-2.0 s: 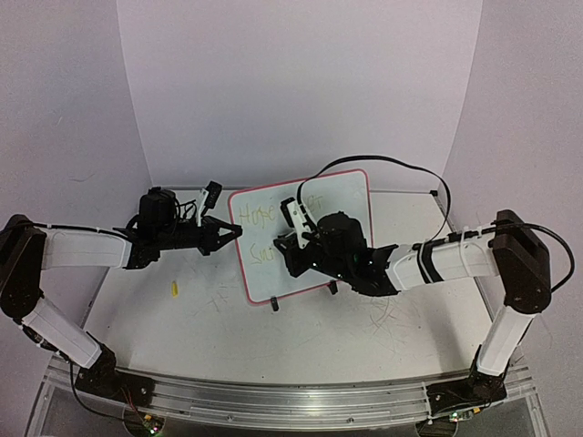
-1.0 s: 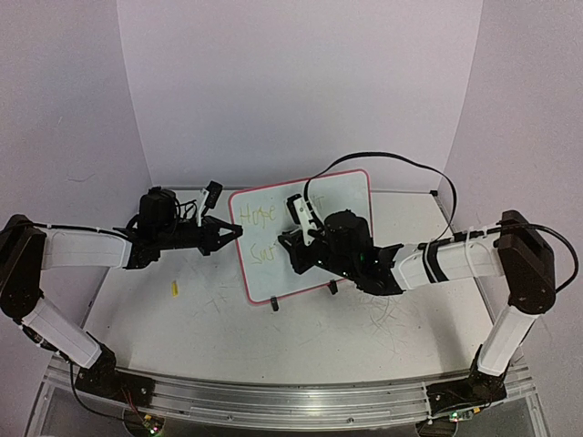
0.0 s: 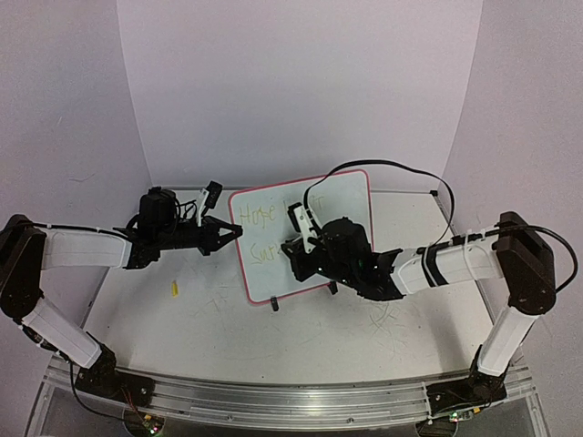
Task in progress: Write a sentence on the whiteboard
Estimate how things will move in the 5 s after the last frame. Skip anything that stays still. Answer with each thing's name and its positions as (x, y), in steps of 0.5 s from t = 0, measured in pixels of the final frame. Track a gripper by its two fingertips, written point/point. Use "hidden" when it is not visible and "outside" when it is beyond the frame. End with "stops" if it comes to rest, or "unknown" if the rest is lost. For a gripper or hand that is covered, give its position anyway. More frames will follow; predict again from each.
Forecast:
yellow marker: (289, 246) (291, 249) (287, 245) (290, 242) (311, 234) (305, 236) (300, 238) stops
robot's right gripper: (285, 246)/(287, 244) (286, 250)/(288, 249) (283, 245)/(285, 244) (284, 243)/(286, 241) (307, 231)/(309, 229) (296, 237)/(298, 235) (297, 236)/(300, 234) (294, 240)/(297, 238) (290, 246)/(292, 244) (291, 242)/(293, 241) (294, 240)/(296, 238)

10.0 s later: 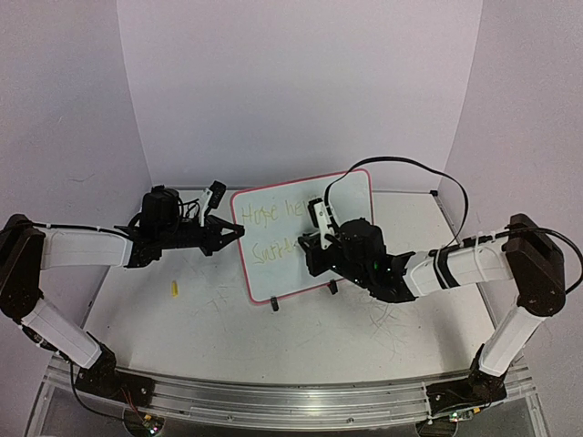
yellow marker: (306, 239) (312, 236) (314, 239) (318, 238) (321, 237) (318, 237) (314, 237) (313, 240) (315, 240) (318, 234) (319, 223)
robot's right gripper: (302, 238)/(304, 237) (307, 236)/(309, 235) (308, 242)/(311, 241) (312, 239)/(315, 238) (316, 237)/(319, 236) (313, 232)/(315, 231) (308, 238)/(310, 237) (309, 241)/(312, 240) (311, 241)/(313, 241) (313, 233)/(316, 233) (314, 222)/(317, 221)

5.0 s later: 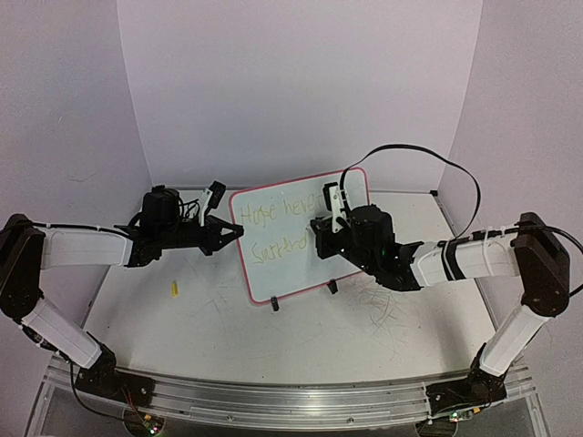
yellow marker: (319, 223) (319, 228) (320, 235) (333, 226) (335, 224) (327, 231) stops
robot's right gripper: (314, 222)/(317, 221) (315, 227)/(317, 226) (315, 236)/(318, 235) (327, 238)/(330, 237) (331, 221)/(334, 220) (321, 233)/(323, 232) stops

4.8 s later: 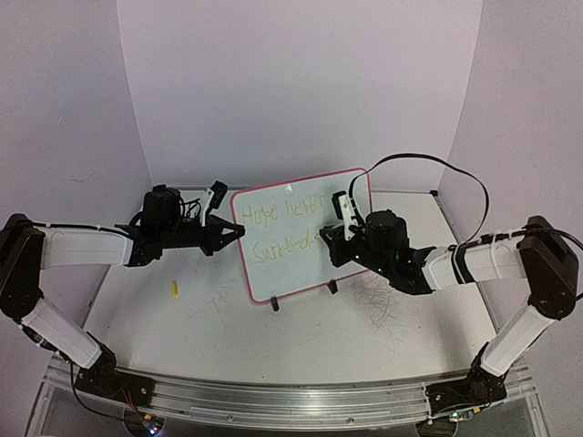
yellow marker: (328, 230) (326, 234) (326, 238) (333, 231) (334, 230) (334, 229) (335, 232) (336, 235) (336, 232) (342, 226) (348, 227)
robot's right gripper: (322, 231)/(325, 230) (320, 234)/(322, 233) (322, 238)/(324, 237) (332, 234)/(334, 233) (328, 231)/(330, 230) (329, 229)/(331, 228) (330, 229)/(333, 228) (332, 237)/(334, 236) (332, 236)/(334, 235) (333, 223)/(336, 222) (341, 228)/(344, 227)

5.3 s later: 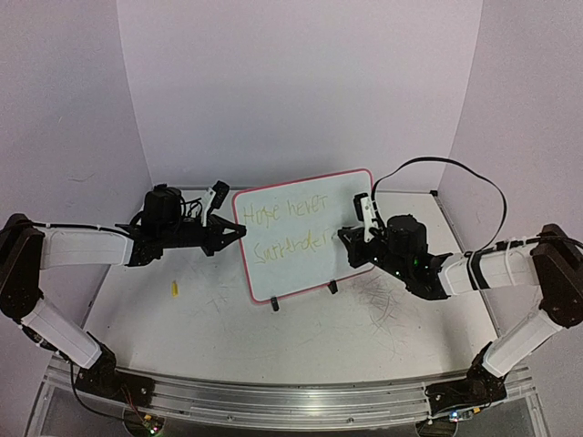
yellow marker: (345, 231) (344, 228) (340, 230) (341, 232) (346, 234) (344, 237) (347, 237) (351, 236) (350, 233) (379, 202) (387, 209)
robot's right gripper: (340, 231)/(343, 231) (341, 226)/(343, 225) (335, 230)/(337, 229) (337, 232)/(339, 231) (342, 233)/(344, 233) (339, 238)/(341, 237) (341, 235)/(344, 234) (346, 235)/(348, 235) (343, 234)/(346, 233) (377, 200)/(379, 200) (386, 208)/(388, 208)

